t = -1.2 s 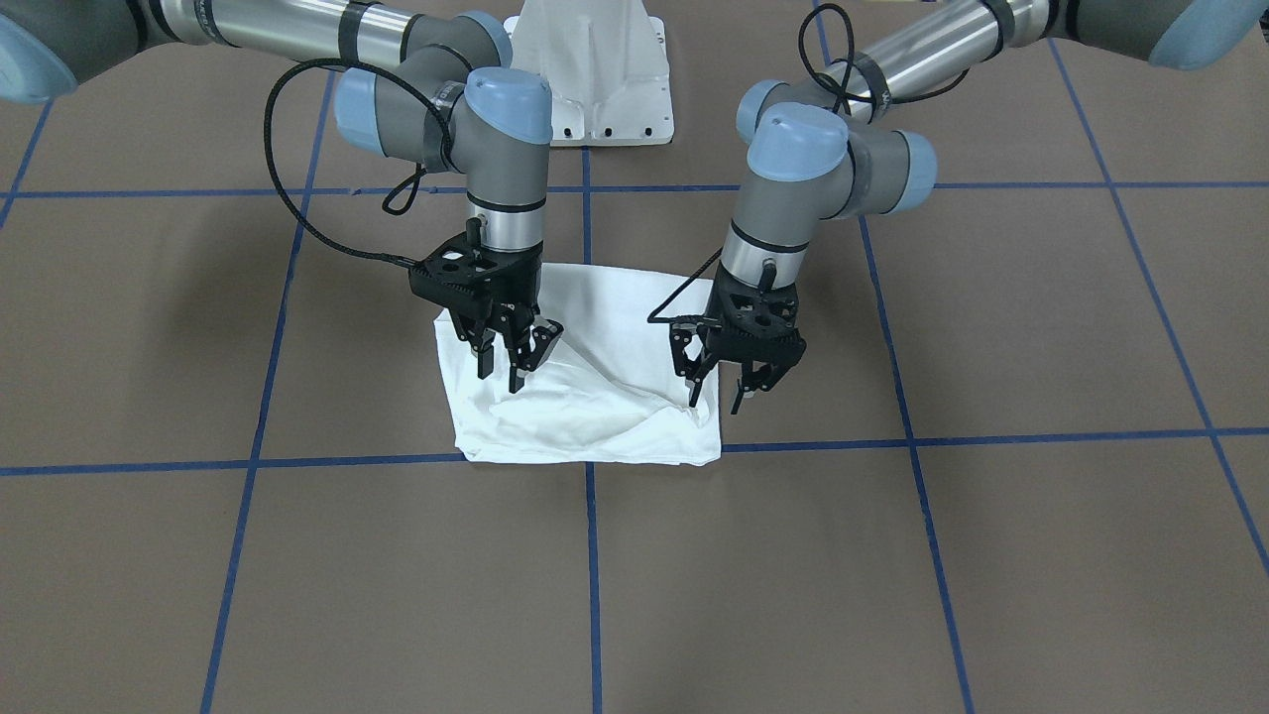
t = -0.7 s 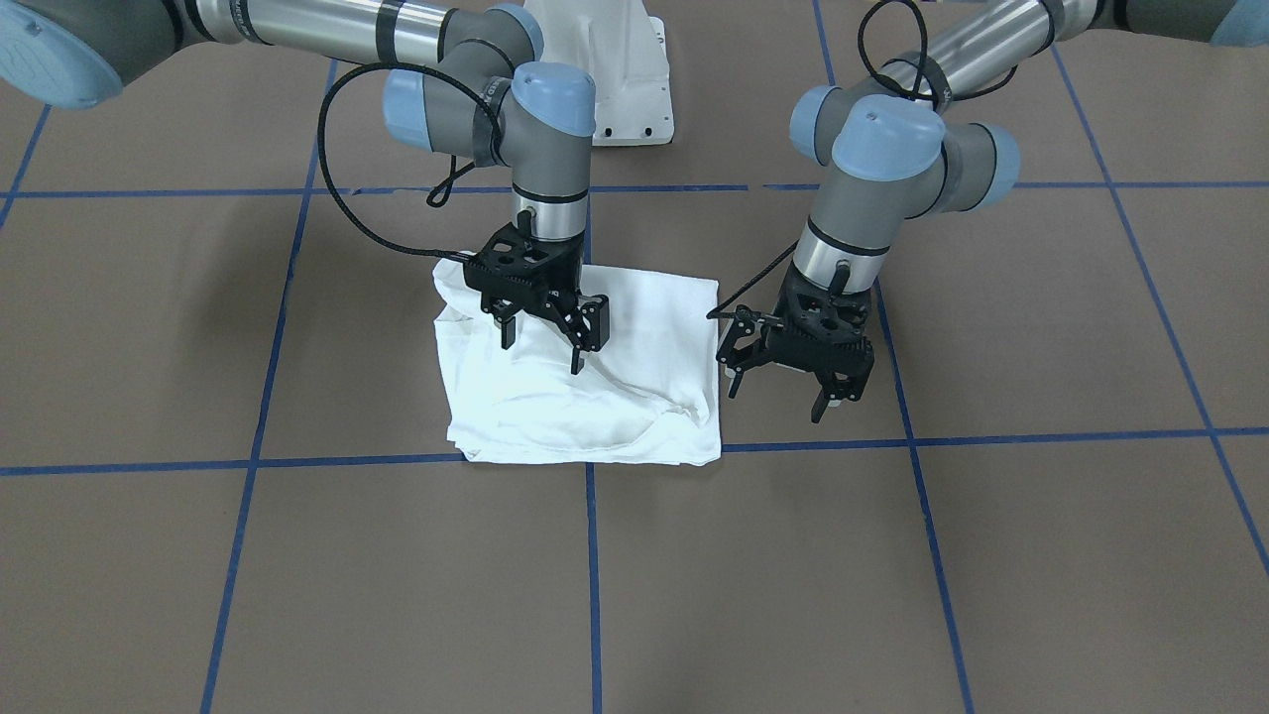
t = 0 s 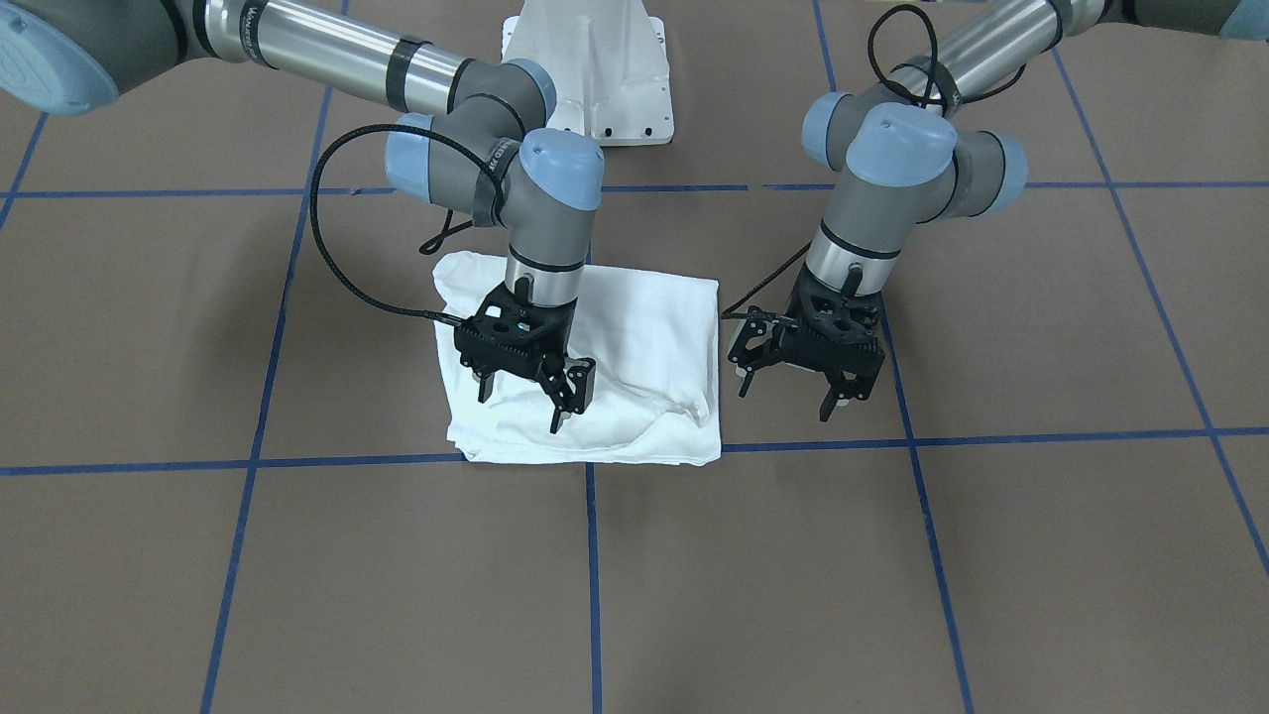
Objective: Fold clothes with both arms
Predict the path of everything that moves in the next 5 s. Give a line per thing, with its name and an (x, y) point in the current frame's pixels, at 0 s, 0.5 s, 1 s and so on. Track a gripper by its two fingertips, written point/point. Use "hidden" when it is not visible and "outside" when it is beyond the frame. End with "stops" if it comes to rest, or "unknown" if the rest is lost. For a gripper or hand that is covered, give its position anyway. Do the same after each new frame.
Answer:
white folded garment: (579, 365) (579, 366) (579, 366) (579, 367) (565, 381) (551, 395) stops
robot's right gripper: (552, 430)/(487, 402) (540, 427)/(480, 400) (516, 425)/(481, 409) (495, 424)/(494, 423) (457, 460)/(456, 459) (477, 478)/(451, 467) (561, 445)/(491, 419) (587, 396)/(522, 371) (556, 415)/(491, 388) (508, 496)/(441, 467) (502, 519)/(431, 494)

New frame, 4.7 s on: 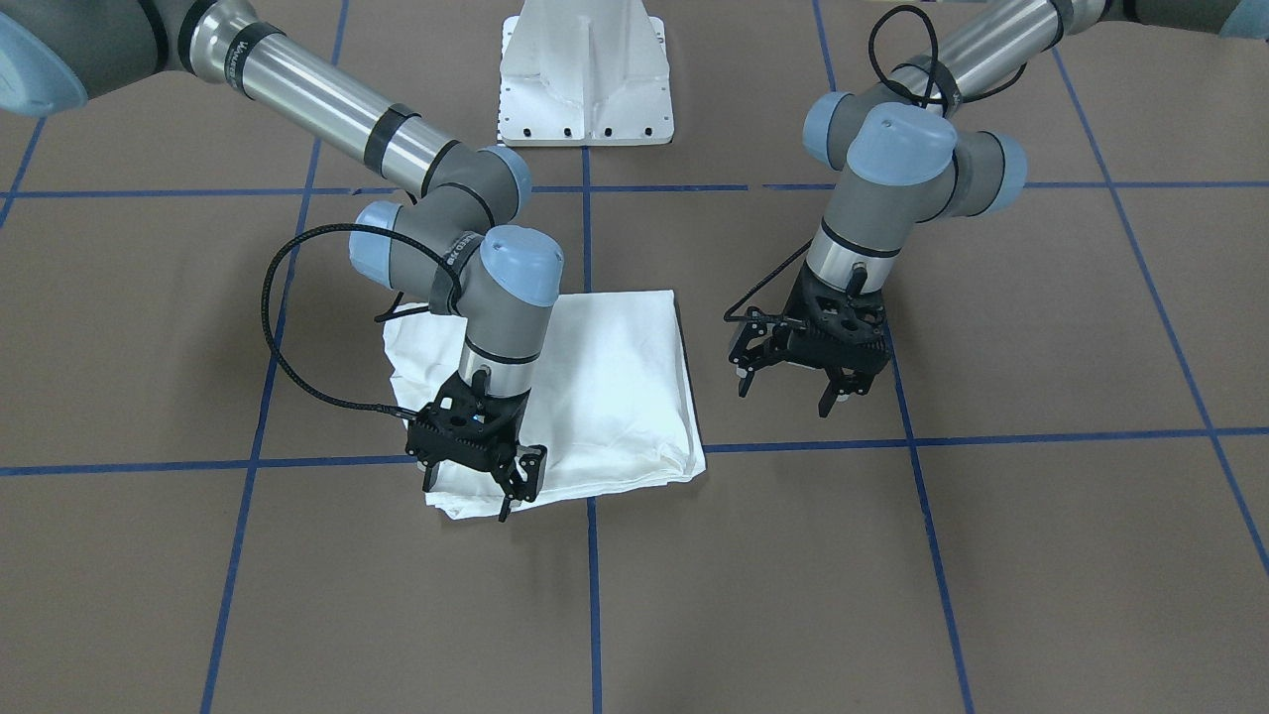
robot's left gripper: (819, 413)/(745, 394) (817, 406)/(743, 386) (859, 353)/(786, 327) (1049, 318)/(967, 283) outside/(1199, 248) outside outside outside outside outside outside
robot's right gripper: (500, 515)/(432, 488) (499, 510)/(425, 487) (369, 424)/(281, 418) (50, 367)/outside outside outside outside stops

